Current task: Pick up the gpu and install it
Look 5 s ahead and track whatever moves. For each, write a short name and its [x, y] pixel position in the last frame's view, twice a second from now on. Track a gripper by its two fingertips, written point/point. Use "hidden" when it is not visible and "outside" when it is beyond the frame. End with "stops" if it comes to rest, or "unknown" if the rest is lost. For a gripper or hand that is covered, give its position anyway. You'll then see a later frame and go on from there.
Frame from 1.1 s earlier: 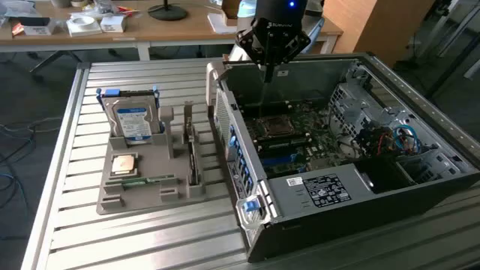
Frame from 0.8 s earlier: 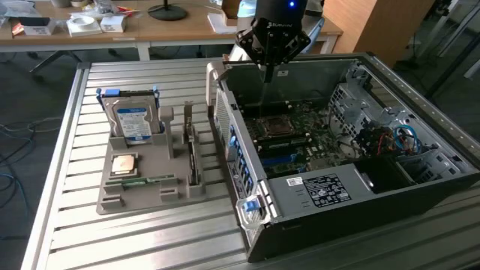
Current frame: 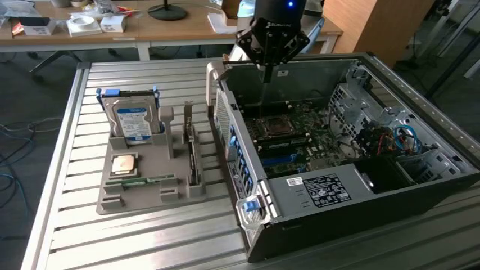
gripper: [265, 80]/[264, 80] [263, 80]/[263, 80] [261, 80]/[261, 80] [260, 80]/[259, 80] [258, 80]/[258, 80] [256, 80]/[255, 80] [254, 81]/[254, 81] [252, 81]/[252, 81] [249, 81]/[249, 81] [247, 81]/[246, 81] [244, 82]/[244, 82]

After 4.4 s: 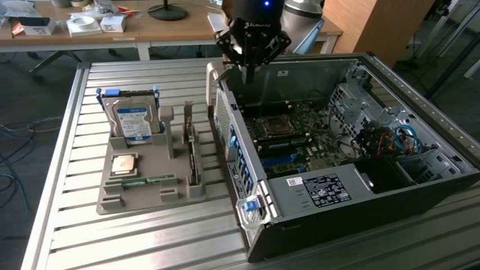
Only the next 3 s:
gripper: [247, 81]/[247, 81] [244, 81]/[244, 81] [242, 82]/[241, 82] [238, 82]/[238, 82] [235, 82]/[235, 82] [232, 83]/[232, 83] [228, 83]/[228, 83]

